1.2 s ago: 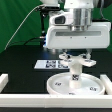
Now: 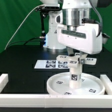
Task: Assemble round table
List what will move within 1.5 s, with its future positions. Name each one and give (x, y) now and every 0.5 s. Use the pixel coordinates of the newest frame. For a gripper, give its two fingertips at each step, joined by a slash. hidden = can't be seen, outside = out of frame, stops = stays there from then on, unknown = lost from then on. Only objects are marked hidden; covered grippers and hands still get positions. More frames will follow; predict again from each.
gripper: (72, 59)/(80, 63) (74, 59)/(78, 63) (76, 59)/(77, 63) (78, 59)/(76, 64)

